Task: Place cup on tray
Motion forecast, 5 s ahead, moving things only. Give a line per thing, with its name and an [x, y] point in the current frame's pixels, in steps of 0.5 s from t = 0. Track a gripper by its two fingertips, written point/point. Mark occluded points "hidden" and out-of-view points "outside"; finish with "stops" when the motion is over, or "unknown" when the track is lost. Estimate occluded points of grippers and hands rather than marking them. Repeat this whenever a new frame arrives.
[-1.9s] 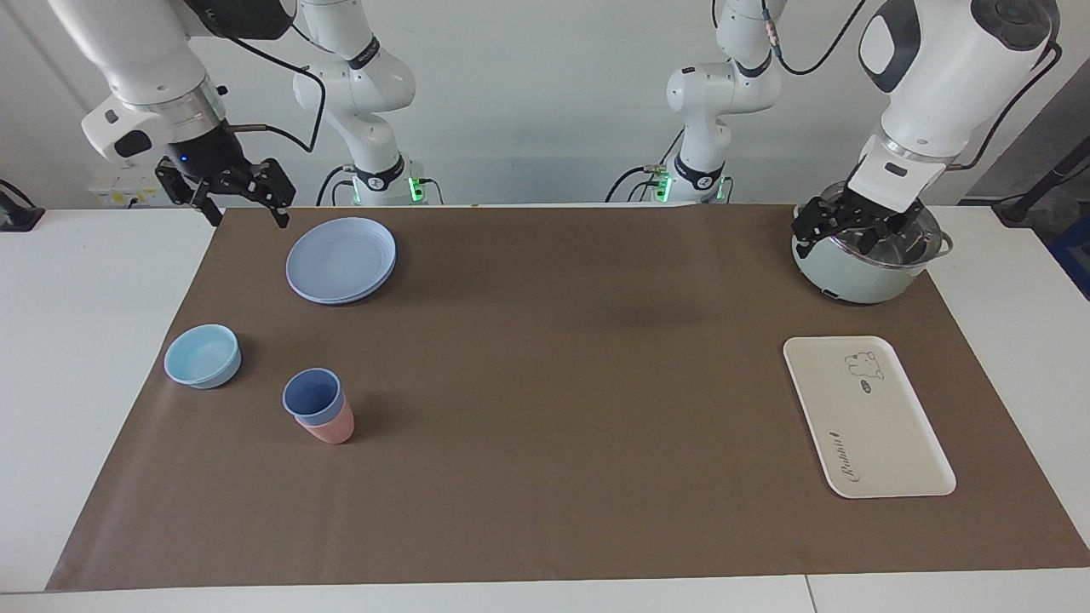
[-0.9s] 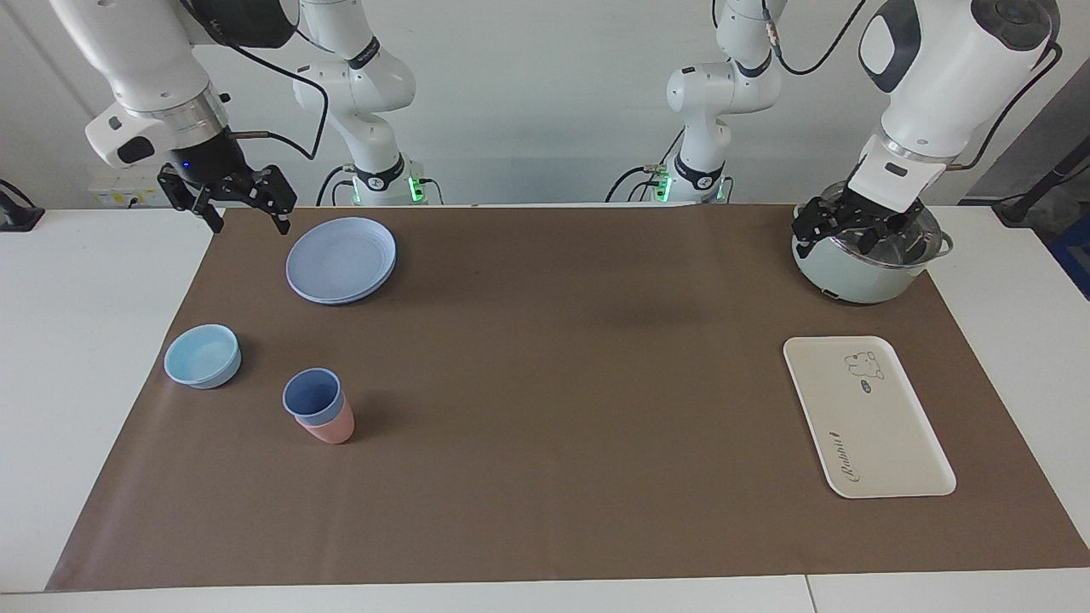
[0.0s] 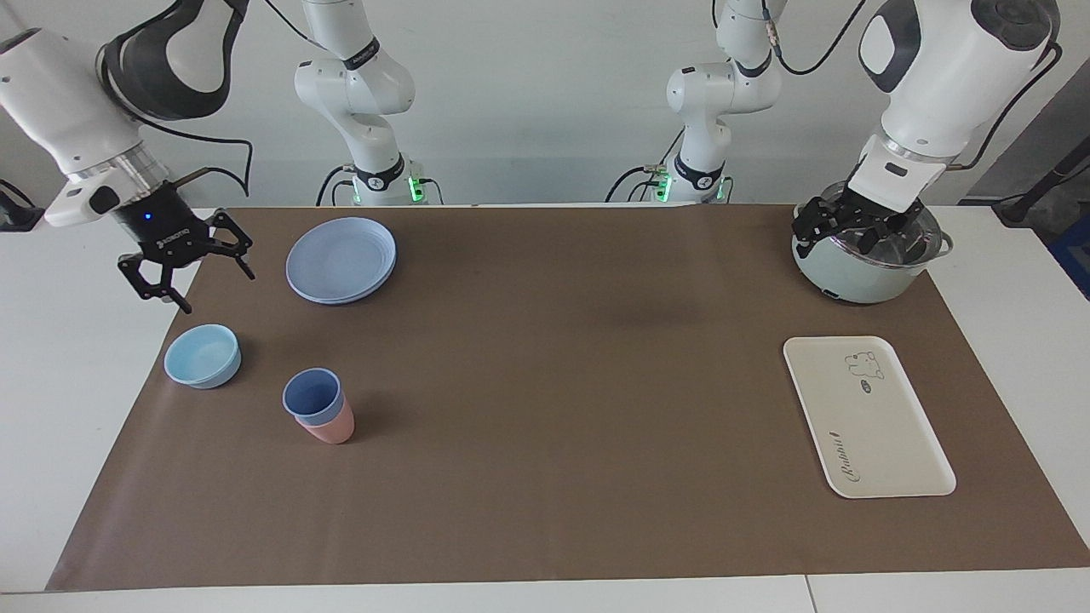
blue cup: [318, 404] [318, 404] [318, 404] [318, 404] [318, 404] [318, 405] [320, 405] [320, 405] [319, 407] [320, 395] [328, 376]
pink cup: [324, 414] [324, 414] [324, 414] [324, 414] [324, 414] [325, 414] [325, 415] [325, 415] [324, 417] [327, 404] [333, 381]
robot's left gripper: [805, 252]/[862, 248] [805, 252]/[862, 248] [805, 252]/[862, 248] [805, 252]/[862, 248] [805, 252]/[862, 248] [805, 251]/[862, 246] [805, 250]/[862, 246] [802, 252]/[859, 249] [784, 254]/[838, 256] [696, 280]/[737, 282] [644, 305]/[682, 303]
robot's right gripper: [192, 310]/[250, 279] [217, 368]/[262, 328] [262, 406]/[300, 364] [280, 424]/[318, 382] [293, 429]/[331, 386] [297, 433]/[336, 391] [309, 437]/[347, 395] [315, 438]/[353, 396] [317, 439]/[351, 404] [311, 440]/[349, 405] [315, 407]/[358, 372]

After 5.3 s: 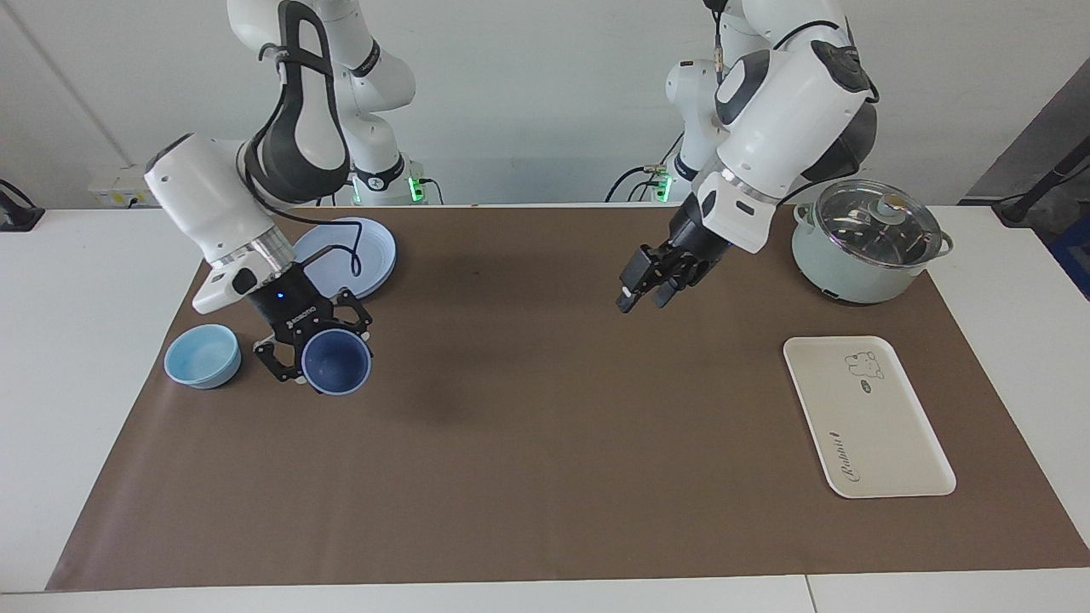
blue cup: [337, 361] [410, 348] [466, 331] [489, 322] [489, 324] [489, 325] [493, 329] [544, 347] [692, 380] [835, 398] [905, 406]
pink cup: [339, 361] [408, 345] [459, 330] [482, 322] [481, 323] [480, 324] [478, 325] [475, 327] [448, 336] [376, 365] [313, 399]
robot's left gripper: [624, 307]/[658, 302] [559, 314]/[584, 303] [534, 329]/[556, 316] [520, 343]/[542, 329] [506, 333]/[527, 322] [500, 326]/[514, 319] [511, 326]/[514, 325] [566, 351]/[569, 349] [733, 380]/[736, 378] [899, 406]/[902, 405] [937, 404]/[941, 404]
robot's right gripper: [324, 391]/[370, 360] [386, 369]/[434, 346] [436, 348]/[481, 331] [456, 339]/[499, 323] [454, 341]/[498, 324] [454, 341]/[498, 324] [453, 341]/[496, 325] [451, 344]/[494, 327] [427, 354]/[473, 337] [347, 388]/[395, 360] [303, 431]/[349, 398]

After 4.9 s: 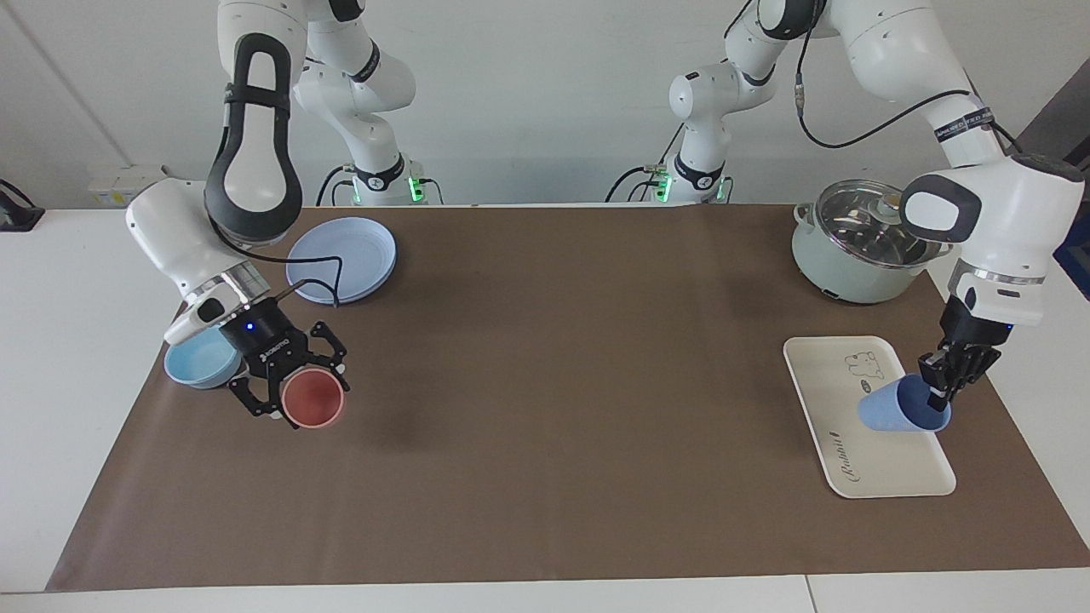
blue cup: [904, 405] [909, 411] [914, 421] stops
pink cup: [313, 397] [312, 417] [310, 422] [320, 419] stops
robot's left gripper: [939, 406]/[942, 405] [943, 409]/[946, 408] [943, 426]/[959, 421] [902, 394]/[960, 393] [821, 305]/[885, 305] [815, 237]/[877, 234] [806, 238]/[865, 238] [816, 239]/[877, 238] [820, 248]/[881, 247] [817, 248]/[877, 247] [800, 247]/[860, 248]
robot's right gripper: [302, 426]/[348, 393] [304, 446]/[346, 411] [296, 447]/[335, 412] [310, 443]/[347, 410] [306, 443]/[349, 404] [297, 437]/[344, 398] [288, 404]/[340, 367] [275, 371]/[335, 342] [262, 310]/[324, 300] [237, 232]/[300, 232] [239, 221]/[300, 222]

